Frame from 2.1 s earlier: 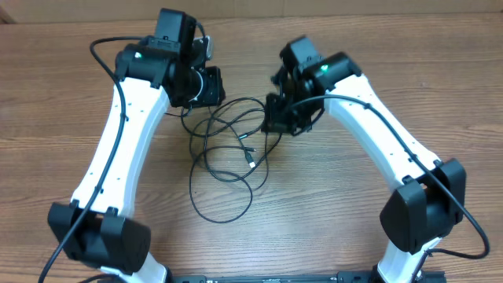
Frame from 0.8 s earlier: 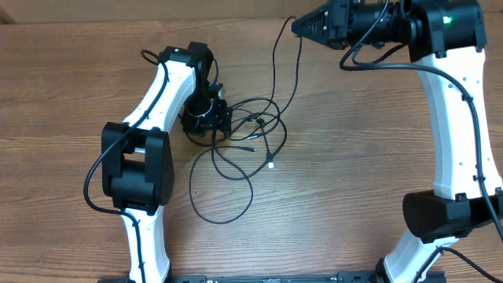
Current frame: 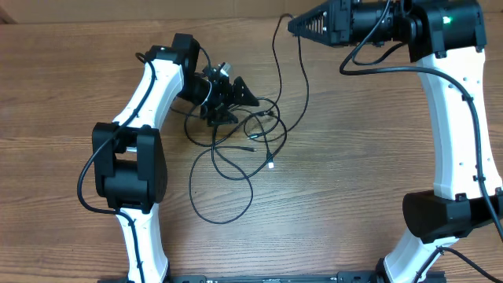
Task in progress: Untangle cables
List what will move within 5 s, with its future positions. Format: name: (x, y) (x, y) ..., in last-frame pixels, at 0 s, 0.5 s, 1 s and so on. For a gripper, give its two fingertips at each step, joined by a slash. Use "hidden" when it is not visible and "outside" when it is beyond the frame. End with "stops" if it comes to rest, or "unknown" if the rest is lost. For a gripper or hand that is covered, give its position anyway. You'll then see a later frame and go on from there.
thin black cable: (281, 90) (283, 85) (290, 102) (303, 140) (301, 156) (302, 162) (303, 163) (303, 163) (304, 163) stops
robot's left gripper: (239, 119)/(258, 102) (245, 120)/(264, 93) (247, 122)/(269, 98) (255, 130)/(279, 113) (254, 134)/(280, 124) (270, 127)/(292, 123) (276, 129)/(292, 124) (279, 136)/(293, 130) (287, 132)/(287, 132) (283, 130)/(283, 130) (276, 128)/(278, 128)
robot's right gripper: (293, 29)/(293, 29) (290, 24)/(290, 24) (299, 44)/(299, 44) (320, 92)/(320, 92) (315, 135)/(315, 135) (314, 146)/(314, 146) (319, 146)/(319, 146) (319, 146)/(319, 146) (319, 146)/(319, 146) (319, 151)/(323, 152) (317, 150)/(321, 152)

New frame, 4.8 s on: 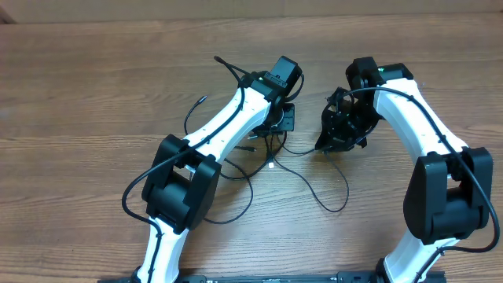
thin black cable: (307, 164) (307, 165) (307, 165) (307, 165) (288, 147) (232, 130) (150, 113) (69, 96) (89, 128) stops
robot's left gripper: (277, 128)/(277, 128) (272, 128)/(281, 128) (268, 137)/(280, 138) (275, 133)/(275, 133) (270, 108)/(270, 108) (232, 45)/(232, 45) (105, 46)/(105, 46) (26, 74)/(26, 74) (53, 112)/(62, 104) (96, 109)/(116, 91) (171, 103)/(193, 93)
robot's right gripper: (318, 149)/(322, 150) (317, 152)/(321, 153) (316, 151)/(321, 152) (315, 151)/(322, 153) (302, 141)/(334, 150) (303, 118)/(334, 123) stops

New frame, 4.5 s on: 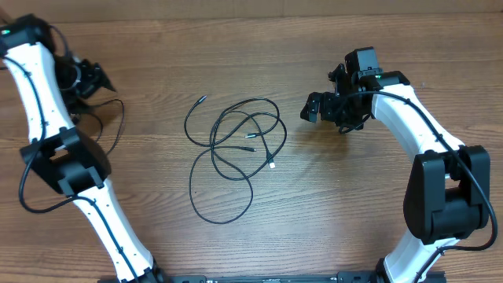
robot's left gripper: (96, 109)/(116, 91) (171, 103)/(193, 93) (213, 112)/(237, 108) (218, 132)/(244, 133) (218, 144)/(242, 143) (213, 169)/(237, 165) (223, 150)/(223, 150) (207, 126)/(216, 126) (201, 130)/(208, 130) (208, 130)/(214, 131) (208, 131)/(215, 131)

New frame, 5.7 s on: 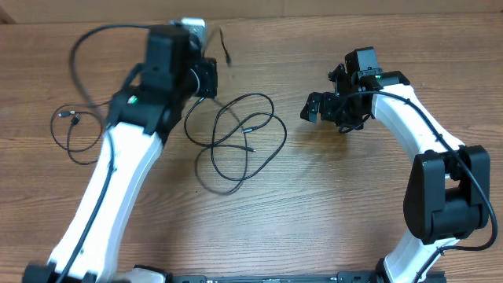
black cable with large USB plug: (222, 132) (221, 115) (220, 164) (226, 162) (229, 168) (230, 174) (230, 175) (227, 174) (226, 175) (220, 175) (205, 175)
robot's left gripper: (205, 65)/(205, 65) (190, 64)/(191, 65) (208, 127)/(208, 127) (237, 126)/(237, 126) (234, 151)/(234, 151) (208, 190)/(212, 189) (206, 189)/(215, 188) (194, 177)/(212, 174) (194, 174)/(206, 172) (192, 169)/(198, 168) (168, 170)/(169, 170)

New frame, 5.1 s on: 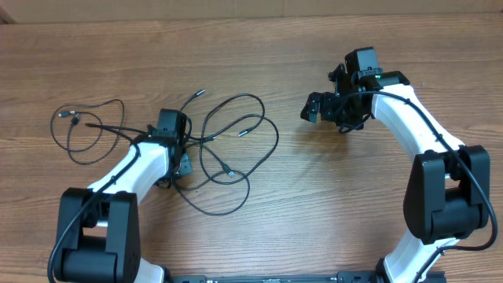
black cable with large USB plug: (202, 175) (189, 153) (188, 158) (188, 163) (187, 166) stops
robot's left gripper: (168, 174)/(168, 174) (152, 110)/(153, 110) (151, 139)/(151, 139) (175, 180)/(185, 179) (125, 141)/(169, 136) (171, 146)/(185, 137) (180, 148)/(188, 139) (184, 151)/(189, 145) (187, 153)/(194, 144) (190, 152)/(200, 138) (191, 152)/(197, 143)

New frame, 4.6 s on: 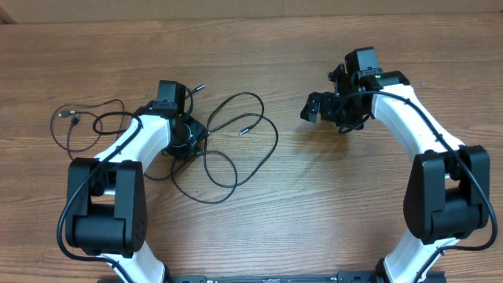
robot's left gripper: (190, 151)/(199, 138) (193, 149)/(195, 146) (198, 146)/(199, 145) (193, 140)/(194, 140) (191, 153)/(200, 151) (186, 151)/(201, 146) (194, 158)/(195, 158) (193, 174)/(196, 174) (185, 170)/(202, 160) (187, 166)/(197, 155) (189, 169)/(200, 156)

